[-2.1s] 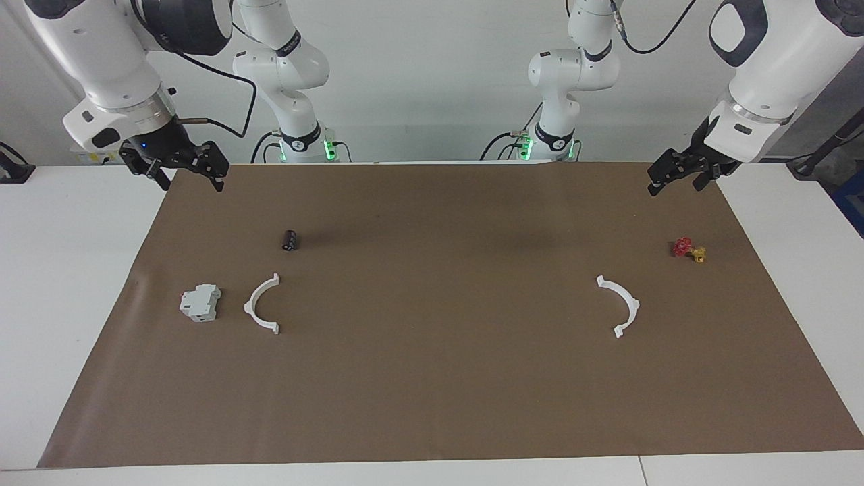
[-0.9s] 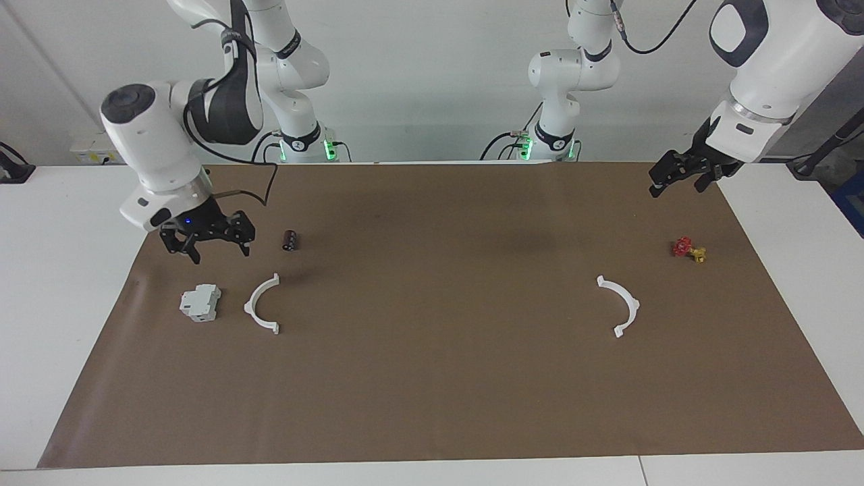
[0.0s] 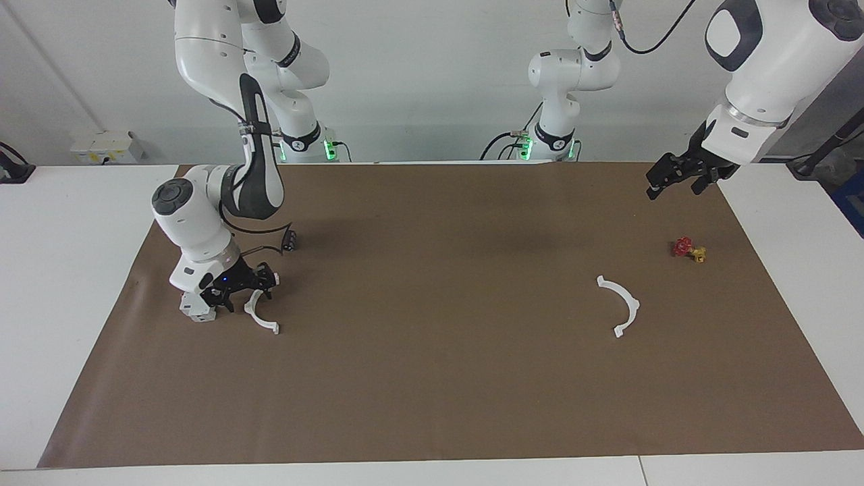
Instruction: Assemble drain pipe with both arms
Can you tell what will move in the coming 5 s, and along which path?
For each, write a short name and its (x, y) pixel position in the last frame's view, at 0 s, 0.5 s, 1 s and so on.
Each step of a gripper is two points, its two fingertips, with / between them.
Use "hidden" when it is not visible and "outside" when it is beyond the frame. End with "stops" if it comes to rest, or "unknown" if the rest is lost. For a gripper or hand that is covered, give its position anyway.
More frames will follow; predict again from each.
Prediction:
white half-ring pipe clamp: (261, 304) (259, 301) (281, 297) (349, 291) (413, 284) (430, 286) stops
robot's left gripper: (657, 194)/(698, 189) (657, 195)/(698, 189) (656, 195)/(698, 189) (656, 195)/(697, 189) (655, 196)/(696, 191) (654, 196)/(696, 191) (654, 196)/(695, 191) (654, 202)/(695, 197) (642, 246)/(679, 240) (632, 283)/(662, 272) (622, 295)/(649, 282)
robot's right gripper: (232, 309)/(267, 297) (242, 313)/(252, 309) (262, 307)/(271, 305) (332, 293)/(341, 293) (397, 283)/(406, 283) (414, 287)/(422, 287) (415, 288)/(423, 287) (407, 287)/(434, 285) (337, 270)/(377, 275) (241, 245)/(283, 248) (188, 239)/(231, 239)

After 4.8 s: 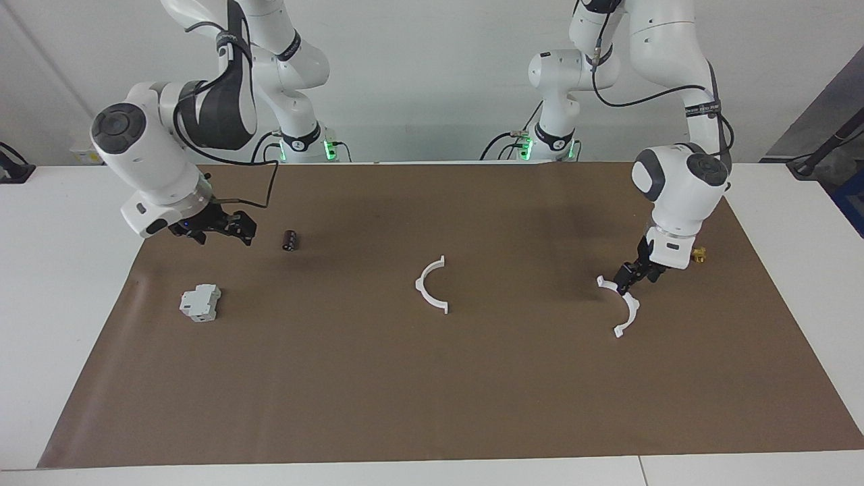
white half-ring pipe clamp: (622, 304) (622, 304) (622, 304) (616, 303) (581, 302) (524, 292) (486, 287) (470, 286) (463, 284) stops
robot's left gripper: (625, 292)/(653, 280) (620, 298)/(646, 285) (621, 299)/(638, 290) (628, 296)/(630, 295) (584, 295)/(587, 294) (519, 282)/(521, 280) (480, 276)/(482, 274) (475, 279)/(477, 277) (463, 275)/(465, 274) stops
robot's right gripper: (204, 240)/(247, 242) (174, 229)/(218, 230) (144, 178)/(196, 179) (147, 173)/(198, 175) (152, 174)/(202, 175) (159, 178)/(210, 178) (170, 179)/(221, 178) stops

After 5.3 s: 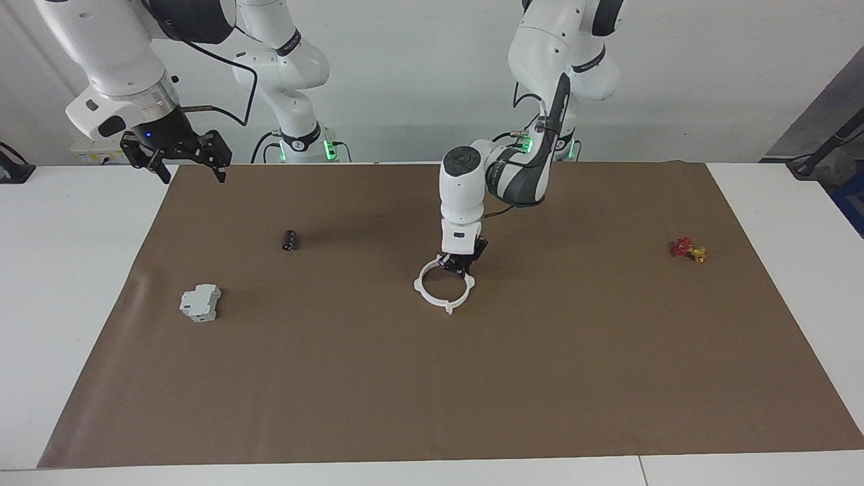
robot's left gripper: (462, 276)/(464, 274) (461, 275)/(463, 274) (461, 275)/(463, 273) (461, 275)/(463, 273) (461, 275)/(463, 273) (460, 275)/(462, 273) (458, 274)/(463, 271) (447, 276)/(473, 259) (449, 276)/(477, 258) (516, 237)/(549, 217) (640, 197)/(681, 188)

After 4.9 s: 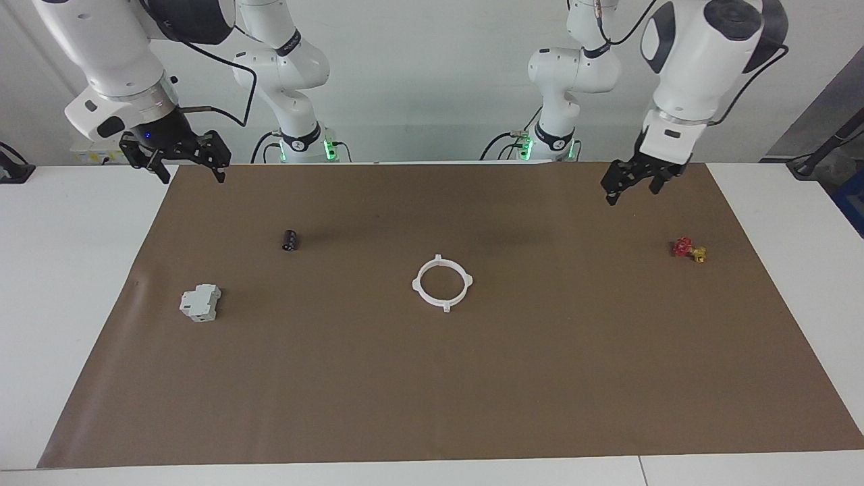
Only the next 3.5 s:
robot's left gripper: (614, 201)/(654, 190) (684, 188)/(728, 186) (664, 195)/(707, 194) (642, 190)/(687, 190) (668, 167)/(716, 166) (656, 177)/(702, 177) stops

